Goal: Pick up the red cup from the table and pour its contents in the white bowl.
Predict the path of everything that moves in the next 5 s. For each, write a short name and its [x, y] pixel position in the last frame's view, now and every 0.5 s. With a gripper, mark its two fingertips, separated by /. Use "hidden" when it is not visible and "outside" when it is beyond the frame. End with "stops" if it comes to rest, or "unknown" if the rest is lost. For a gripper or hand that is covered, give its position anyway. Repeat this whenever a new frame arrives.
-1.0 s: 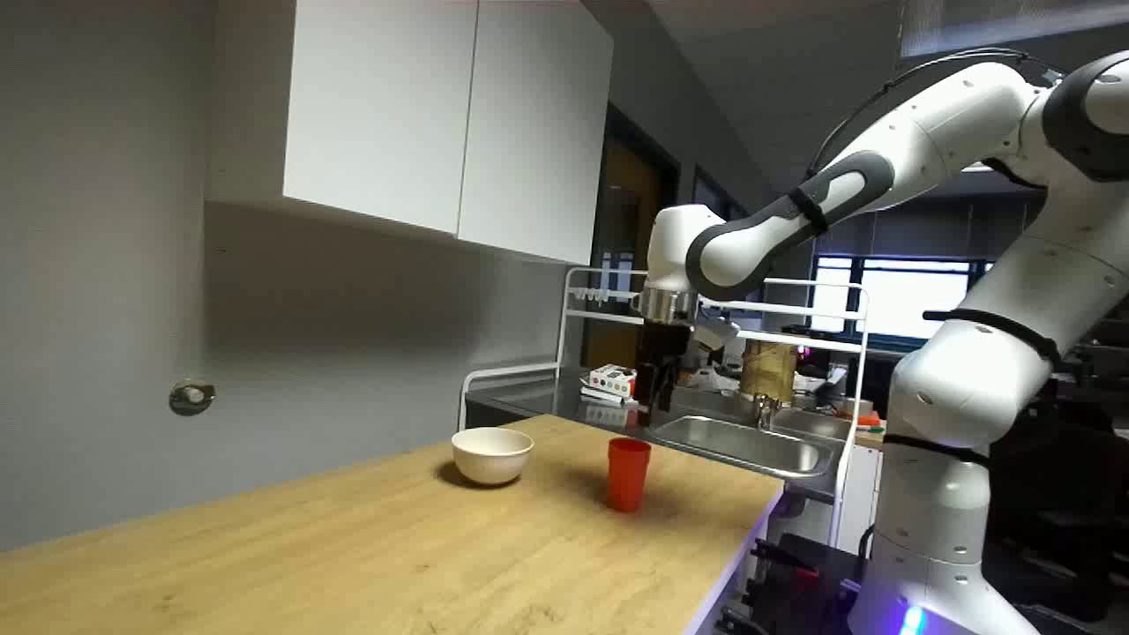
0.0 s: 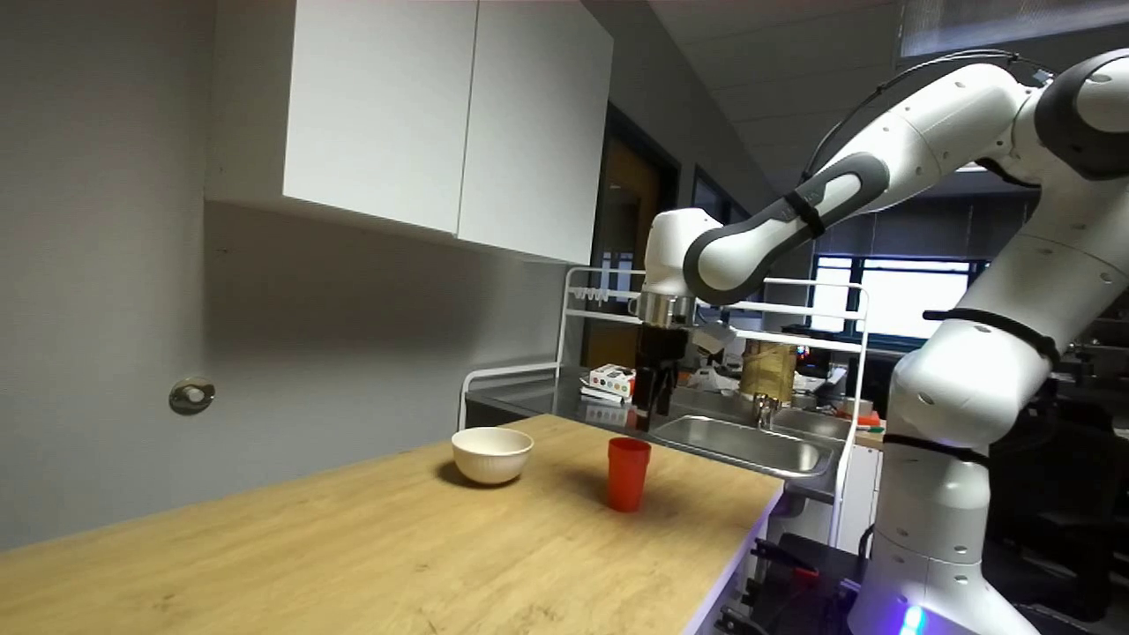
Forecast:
red cup: [626, 474] [626, 474] [625, 476] [631, 478] [633, 471] [608, 435] [567, 402] [530, 392] [492, 383] [494, 393] [485, 408]
gripper: [660, 412]/[642, 425] [642, 437]/[627, 453] [637, 465]/[625, 483] [633, 485]/[629, 493] [628, 486]/[627, 487] [609, 449]/[608, 450] [549, 397]/[549, 398] [504, 383]/[504, 383] [493, 385]/[494, 385] [496, 391]/[496, 390] [489, 412]/[489, 411]

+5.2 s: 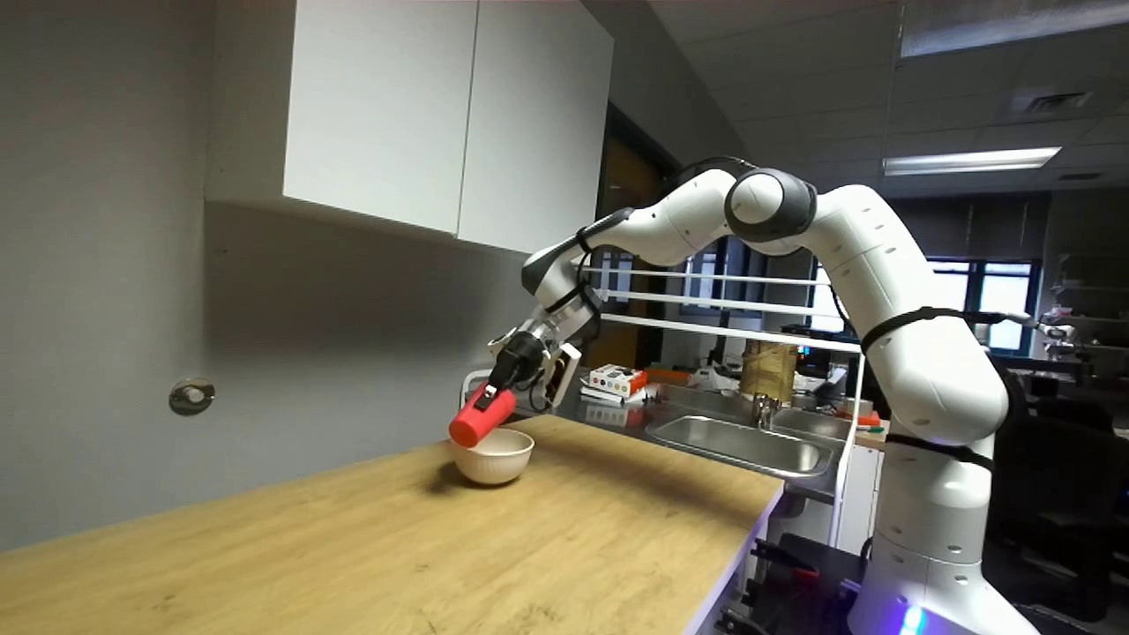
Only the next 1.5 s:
red cup: [482, 415] [472, 403] [476, 395] [482, 381]
gripper: [482, 409]/[483, 407] [471, 392]/[472, 390] [476, 382]/[477, 380] [484, 363]/[484, 361]

